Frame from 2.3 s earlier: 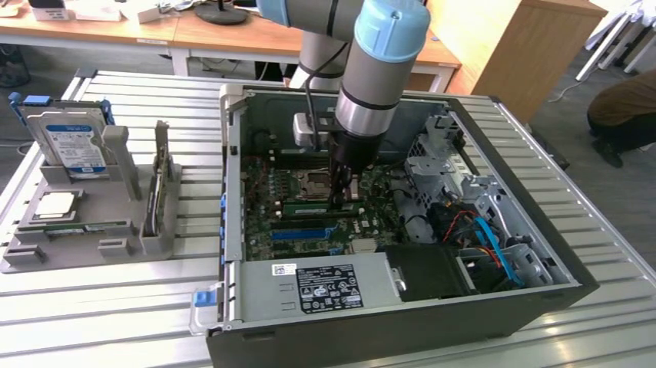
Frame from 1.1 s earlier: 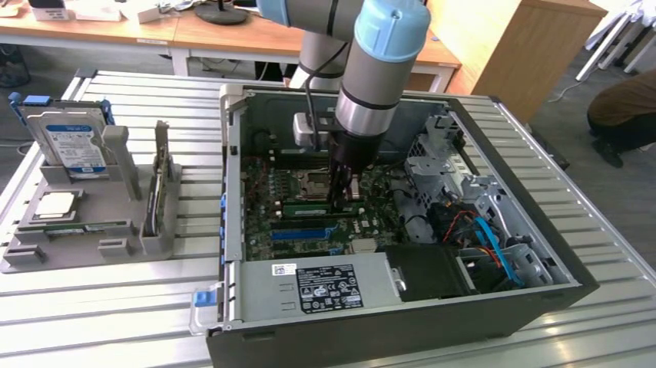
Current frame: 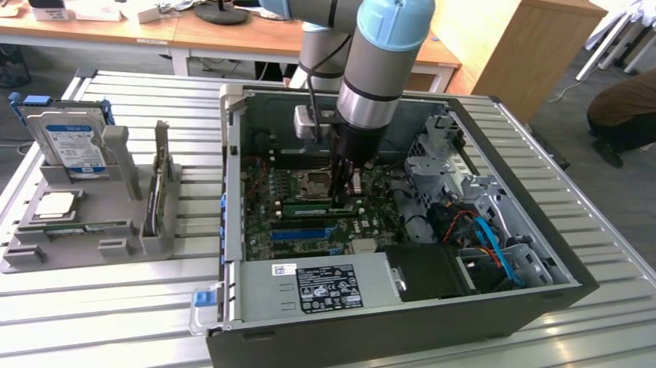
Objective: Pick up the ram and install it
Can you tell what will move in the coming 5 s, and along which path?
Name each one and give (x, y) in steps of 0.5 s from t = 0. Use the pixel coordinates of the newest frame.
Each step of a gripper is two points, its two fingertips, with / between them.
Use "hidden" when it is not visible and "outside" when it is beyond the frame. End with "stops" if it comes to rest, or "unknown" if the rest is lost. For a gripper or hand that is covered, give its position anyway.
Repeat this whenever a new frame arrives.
black robot gripper: (336, 209)/(338, 197) (338, 204)/(340, 193) (340, 199)/(342, 188) (341, 194)/(343, 183) (343, 188)/(345, 177) (345, 182)/(347, 171) stops

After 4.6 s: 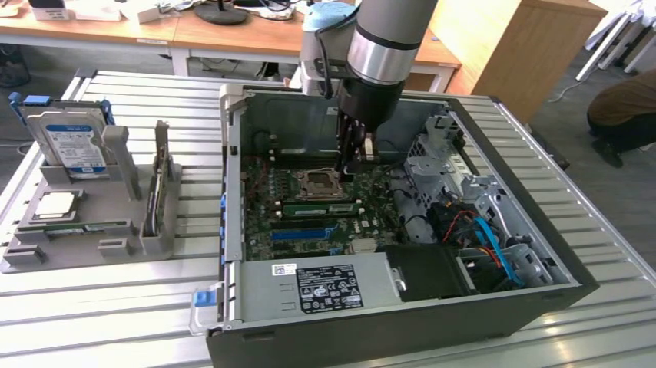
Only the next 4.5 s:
black robot gripper: (345, 182)/(347, 171) (345, 179)/(347, 174) (345, 178)/(346, 175) (345, 178)/(346, 175) (346, 178)/(347, 175) (348, 178)/(350, 175) (352, 178)/(353, 175) (356, 178)/(357, 175) stops

